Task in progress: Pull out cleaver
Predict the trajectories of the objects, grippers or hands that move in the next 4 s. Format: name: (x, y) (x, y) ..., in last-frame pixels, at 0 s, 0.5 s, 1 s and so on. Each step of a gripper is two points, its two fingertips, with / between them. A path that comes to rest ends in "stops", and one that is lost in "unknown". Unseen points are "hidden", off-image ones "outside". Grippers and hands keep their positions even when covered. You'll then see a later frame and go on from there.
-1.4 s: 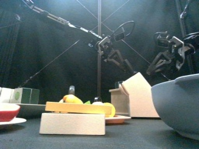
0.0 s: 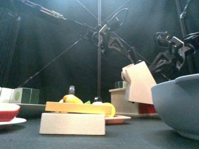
cleaver with black handle: (133, 73) (131, 74) (130, 75) (124, 71) (114, 62) (103, 52) (98, 52) (96, 52) (90, 49)
wooden knife block: (141, 84) (140, 87) (139, 91) (135, 93) (128, 93) (121, 93) (120, 94) stops
robot's left gripper: (126, 54)/(127, 49) (128, 56)/(129, 52) (129, 57)/(130, 52) (126, 50)/(126, 45) (113, 40)/(113, 35) (97, 34)/(96, 29) (89, 34)/(90, 30) (88, 34)/(88, 29) (80, 29)/(79, 24)
robot's right gripper: (150, 66)/(150, 71) (142, 54)/(142, 60) (140, 62)/(140, 68) (141, 64)/(141, 69) (141, 64)/(141, 69) (141, 65)/(142, 71) (141, 65)/(142, 71) (141, 65)/(141, 71) (132, 76)/(133, 81)

